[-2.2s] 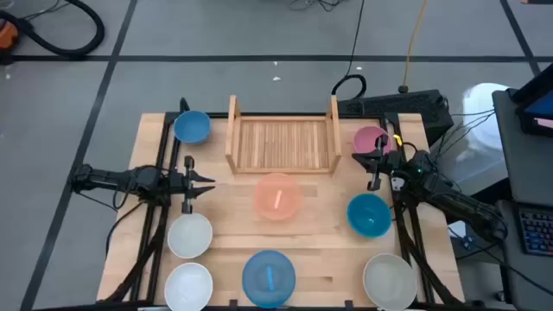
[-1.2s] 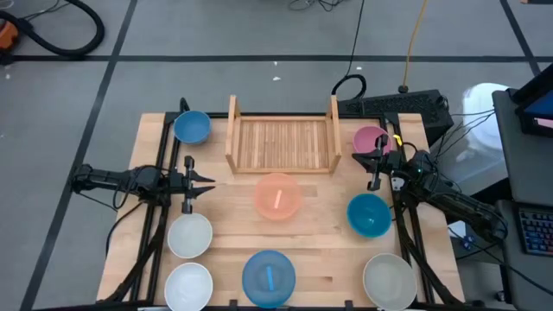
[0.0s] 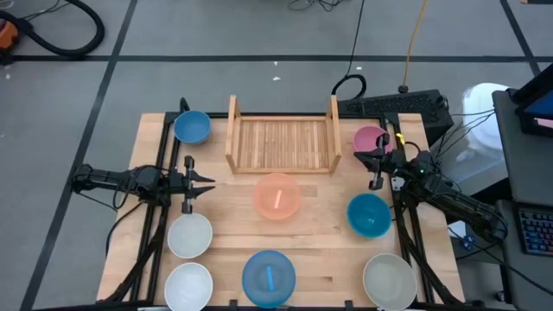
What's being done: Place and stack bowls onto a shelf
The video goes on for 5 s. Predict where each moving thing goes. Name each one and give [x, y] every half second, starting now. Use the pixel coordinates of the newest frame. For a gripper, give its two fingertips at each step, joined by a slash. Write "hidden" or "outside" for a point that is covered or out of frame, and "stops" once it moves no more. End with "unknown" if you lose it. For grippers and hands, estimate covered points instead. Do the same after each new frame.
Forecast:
robot's right gripper: [353, 155]/[353, 155] [356, 147]/[356, 147] [366, 134]/[366, 134] [378, 133]/[378, 133] [371, 134]/[373, 131] [365, 144]/[369, 139] [364, 156]/[367, 151] [363, 160]/[367, 156] stops

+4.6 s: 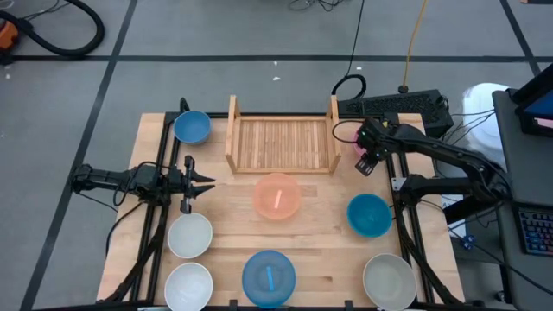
pink bowl: [372, 143] [374, 144] [379, 144] [387, 116] [372, 82] [321, 86] [302, 114] [305, 129] [310, 133] [314, 135] [314, 136]
robot's right gripper: [364, 159]/[368, 154] [365, 160]/[368, 157] [367, 158]/[367, 158] [375, 133]/[375, 133] [367, 96]/[367, 96] [309, 106]/[309, 106] [298, 135]/[298, 135] [303, 147]/[303, 147] [308, 150]/[308, 150] [314, 155]/[314, 154] [312, 152]/[312, 145]

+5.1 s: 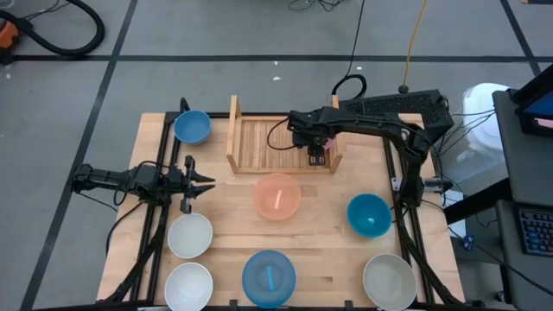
robot's left gripper: [215, 182]/[215, 187] [212, 178]/[211, 183] [195, 166]/[193, 171] [204, 171]/[203, 174] [216, 177]/[216, 182] [231, 199]/[230, 204] [245, 205]/[242, 209] [257, 202]/[253, 205] [258, 206]/[254, 209] [262, 204]/[259, 207] [265, 202]/[264, 203]
robot's right gripper: [313, 148]/[313, 140] [321, 135]/[323, 126] [331, 127]/[333, 118] [332, 127]/[334, 118] [337, 124]/[339, 115] [339, 119]/[342, 109] stops

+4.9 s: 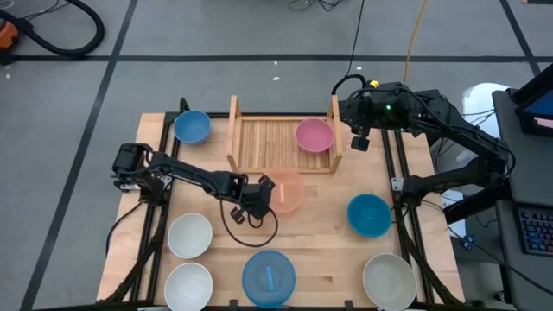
translucent orange bowl: [282, 191] [274, 180] [269, 142] [267, 140] [265, 139] stops
robot's left gripper: [266, 201]/[263, 204] [265, 200]/[265, 200] [267, 166]/[267, 166] [263, 150]/[263, 151] [265, 155]/[265, 156] [266, 155]/[266, 157] [265, 150]/[266, 152] [255, 144]/[255, 145] [238, 157]/[238, 159] [211, 190]/[211, 191] [206, 204]/[206, 206]

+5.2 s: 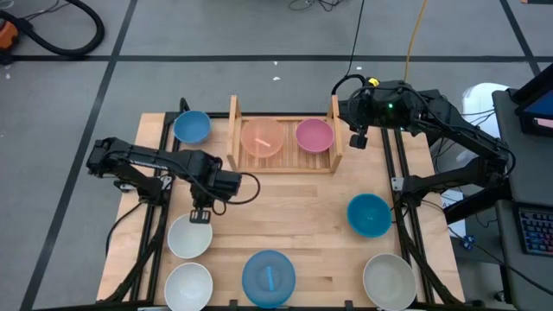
white bowl: [189, 236] [189, 236] [189, 236] [189, 236] [189, 236] [189, 236] [189, 236] [189, 236] [189, 237] [188, 236] [203, 223]
robot's left gripper: [206, 204]/[206, 205] [207, 204]/[207, 205] [198, 211]/[197, 214] [194, 216]/[193, 219] [195, 214]/[194, 216] [201, 214]/[200, 216] [205, 216]/[204, 218] [204, 218]/[203, 220] [201, 216]/[200, 219] [196, 217]/[195, 217] [205, 208]/[205, 208]

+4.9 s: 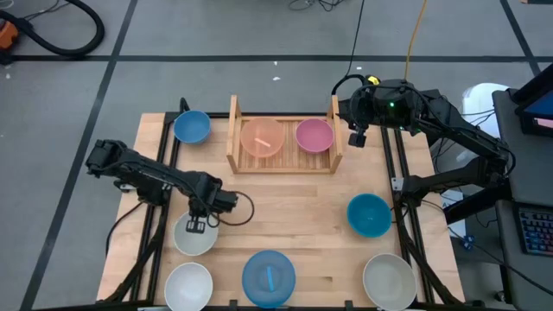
white bowl: [195, 232] [236, 186] [270, 131] [293, 124] [305, 124] [305, 123] [305, 118] [304, 113] [303, 115] [301, 118] [300, 122]
robot's left gripper: [199, 212]/[199, 212] [231, 163]/[231, 163] [259, 113]/[259, 113] [288, 105]/[288, 105] [294, 111]/[295, 111] [293, 109]/[293, 109] [292, 97]/[292, 97] [296, 102]/[296, 102] [296, 104]/[296, 104] [300, 107]/[302, 109] [293, 99]/[295, 101]
robot's right gripper: [336, 113]/[339, 103] [341, 106]/[344, 96] [351, 103]/[355, 93] [355, 103]/[359, 93] [354, 105]/[359, 95] [329, 116]/[332, 107] [312, 114]/[316, 105] [315, 105]/[320, 98] [317, 102]/[317, 102] [315, 104]/[315, 104] [313, 104]/[313, 104]

